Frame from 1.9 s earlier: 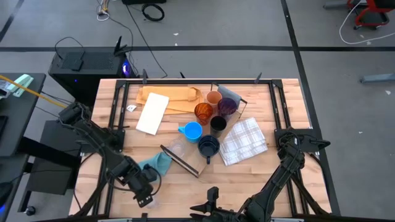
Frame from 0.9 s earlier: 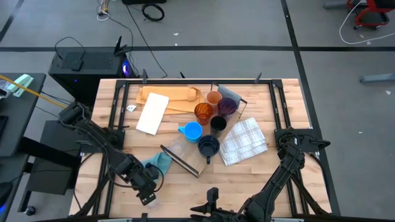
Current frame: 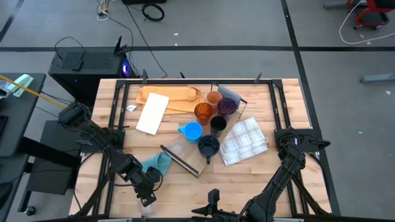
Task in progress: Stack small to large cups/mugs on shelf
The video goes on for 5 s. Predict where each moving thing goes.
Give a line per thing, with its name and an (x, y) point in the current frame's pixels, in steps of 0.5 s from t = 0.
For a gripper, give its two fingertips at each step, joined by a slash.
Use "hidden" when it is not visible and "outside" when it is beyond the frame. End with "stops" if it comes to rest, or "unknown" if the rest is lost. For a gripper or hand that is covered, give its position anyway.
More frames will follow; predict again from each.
clear plastic cup: (147, 208) (143, 207) (157, 191) (166, 183) (170, 173) (174, 162) (176, 155) (177, 152) (179, 149) stops
robot's left gripper: (149, 197)/(150, 200) (150, 198)/(150, 198) (158, 187)/(158, 187) (165, 179)/(165, 179) (166, 179)/(166, 179) (174, 158)/(174, 158) (188, 147)/(188, 147) (189, 147)/(189, 148) (187, 142)/(186, 145) (166, 102)/(168, 107) (165, 124)/(168, 132)
robot's right gripper: (192, 217)/(192, 211) (192, 217)/(192, 211) (193, 216)/(193, 210) (192, 211)/(192, 205) (196, 207)/(196, 201) (198, 208)/(199, 202) (199, 210)/(200, 204) (200, 210)/(200, 204) (203, 205)/(204, 199) (214, 192)/(215, 185) (212, 184)/(212, 177)

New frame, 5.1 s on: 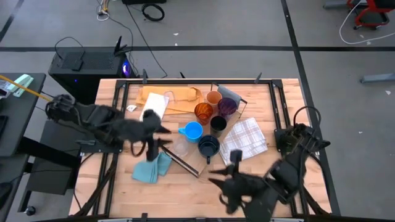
robot's left gripper: (170, 131)/(172, 140) (172, 139)/(171, 149) (168, 92)/(172, 99) (171, 87)/(176, 95) (166, 83)/(171, 90) (166, 86)/(170, 92) (166, 88)/(170, 93) (165, 89)/(168, 93) (162, 81)/(166, 86) (164, 81)/(167, 85) (169, 82)/(172, 86)
robot's right gripper: (209, 177)/(209, 171) (191, 127)/(193, 121) (202, 101)/(204, 95) (213, 102)/(214, 95) (219, 101)/(220, 94) (210, 94)/(212, 88) (207, 91)/(210, 85) stops

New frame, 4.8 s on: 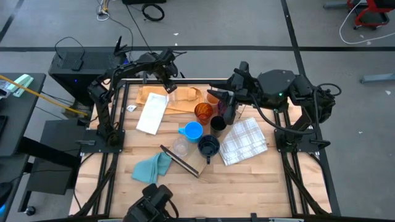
clear plastic cup: (172, 99) (172, 99) (171, 97) (171, 93) stops
robot's left gripper: (169, 82)/(172, 87) (169, 85)/(172, 89) (169, 83)/(172, 87) (166, 78)/(170, 82) (170, 71)/(174, 75) (182, 36)/(185, 41) (163, 38)/(165, 46) (169, 56)/(169, 65) (168, 60)/(169, 68) stops
robot's right gripper: (208, 90)/(210, 85) (207, 90)/(210, 85) (208, 90)/(210, 85) (207, 89)/(210, 83) (209, 91)/(211, 85) (204, 80)/(205, 75) (196, 60)/(196, 58) (179, 56)/(178, 55) (176, 70)/(177, 68) (174, 80)/(175, 76) (176, 88)/(178, 83)

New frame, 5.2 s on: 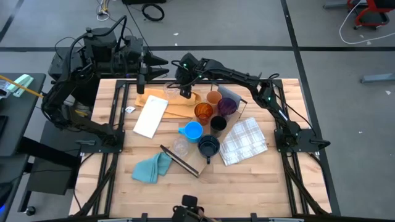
clear plastic cup: (171, 91) (171, 91) (171, 91) (171, 91) (171, 91) (171, 91) (171, 91) (171, 90) (172, 94) (176, 106) (180, 123)
robot's left gripper: (168, 63)/(169, 71) (168, 65)/(169, 73) (169, 68)/(169, 76) (169, 68)/(169, 76) (168, 71)/(168, 78) (168, 71)/(168, 78) (168, 71)/(168, 78) (167, 72)/(168, 79) (166, 66)/(167, 73) (162, 51)/(164, 58) (158, 43)/(161, 50)
robot's right gripper: (178, 89)/(179, 84) (178, 96)/(180, 90) (177, 92)/(179, 87) (177, 92)/(180, 87) (175, 94)/(178, 90) (175, 92)/(177, 89) (175, 91)/(176, 91) (175, 90)/(176, 90) (178, 83)/(178, 83) (187, 89)/(188, 88) (191, 129)/(191, 128)

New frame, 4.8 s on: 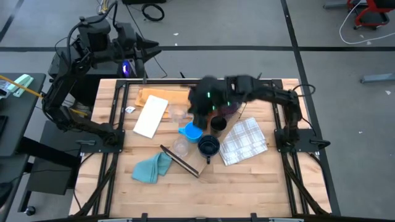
clear plastic cup: (178, 113) (184, 138) (186, 147) (188, 152) (189, 154) (191, 156) (193, 157) stops
robot's right gripper: (189, 111)/(189, 110) (195, 140)/(195, 139) (200, 152)/(200, 152) (200, 159)/(200, 158) (200, 162)/(200, 161) (201, 162)/(201, 161) (202, 160)/(202, 159) (200, 163)/(203, 160) (203, 166)/(206, 161) (222, 130)/(224, 127) (247, 118)/(247, 116)

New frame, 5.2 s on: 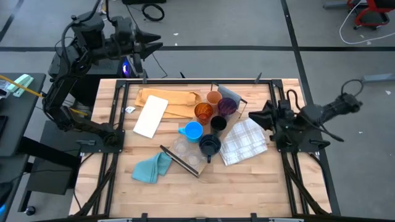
robot's left gripper: (161, 38)/(163, 44) (164, 37)/(166, 44) (168, 35)/(170, 41) (168, 34)/(170, 41) (168, 34)/(170, 40) (168, 34)/(170, 40) (168, 34)/(170, 41) (168, 34)/(170, 40) (137, 30)/(138, 37) (94, 69)/(94, 78) (109, 75)/(110, 81)
robot's right gripper: (248, 115)/(248, 113) (251, 111)/(250, 110) (267, 102)/(266, 101) (262, 107)/(261, 106) (254, 115)/(253, 115) (249, 124)/(249, 124) (246, 127)/(246, 127) stops

